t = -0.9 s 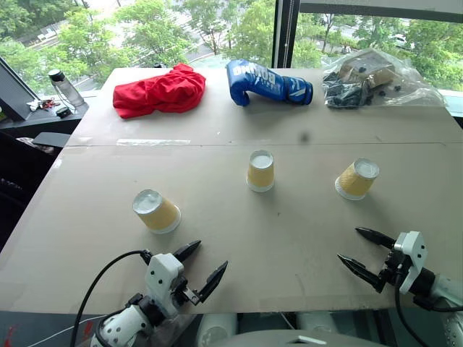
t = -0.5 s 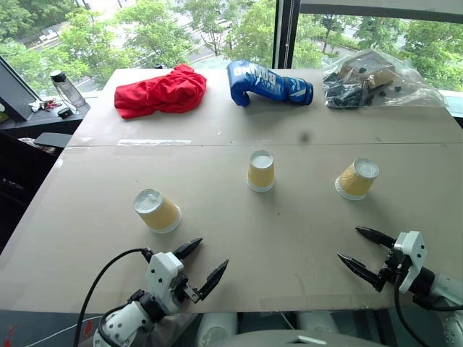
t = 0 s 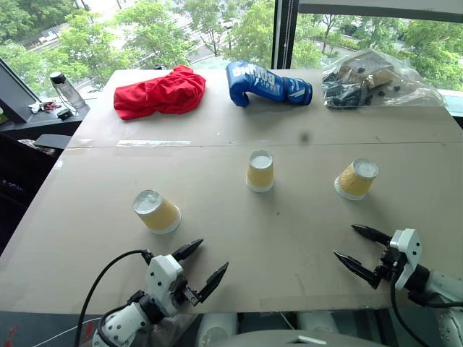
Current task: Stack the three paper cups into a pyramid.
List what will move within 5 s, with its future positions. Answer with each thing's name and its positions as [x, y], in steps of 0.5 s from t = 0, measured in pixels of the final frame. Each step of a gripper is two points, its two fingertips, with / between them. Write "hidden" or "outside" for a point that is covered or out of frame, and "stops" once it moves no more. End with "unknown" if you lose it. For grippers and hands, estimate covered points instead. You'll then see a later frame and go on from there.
yellow paper cup: [356, 179] [356, 179] [356, 179] [356, 179] [356, 179] [356, 179] [356, 179] [356, 179] [355, 178] [320, 177] [293, 178]
left gripper: [203, 239]/[229, 262] [221, 207]/[243, 237] [209, 170]/[231, 204] [151, 152]/[178, 182] [149, 155]/[175, 182] [157, 158]/[181, 187] [199, 154]/[217, 186] [222, 151]/[236, 185] [226, 151]/[238, 185] [208, 154]/[222, 187] [196, 155]/[211, 188]
right gripper: [351, 226]/[333, 252] [370, 202]/[346, 223] [337, 190]/[316, 213] [273, 157]/[254, 181] [255, 151]/[239, 171] [256, 155]/[241, 177] [306, 148]/[283, 173] [358, 151]/[325, 166] [372, 157]/[344, 162] [330, 157]/[308, 165] [299, 157]/[276, 172]

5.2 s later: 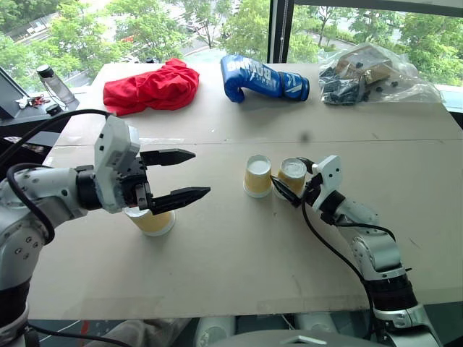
yellow paper cup: [156, 213] [156, 213] [157, 210] [159, 207] [159, 206] [160, 202] [180, 175] [264, 130] [279, 142] [284, 146] [284, 151]
left gripper: [195, 155]/[211, 189] [162, 173]/[185, 202] [131, 194]/[166, 209] [134, 191]/[172, 196] [130, 187]/[168, 190] [143, 181]/[178, 184] [166, 157]/[197, 160] [270, 106]/[286, 124] [288, 118]/[301, 139] [294, 120]/[305, 143] [292, 98]/[299, 129]
right gripper: [296, 158]/[271, 176] [312, 169]/[295, 195] [328, 185]/[325, 224] [338, 188]/[338, 233] [339, 189]/[337, 233] [340, 193]/[339, 237] [347, 190]/[344, 234] [370, 167]/[352, 200] [368, 162]/[345, 195] [368, 165]/[345, 197] [367, 169]/[345, 201]

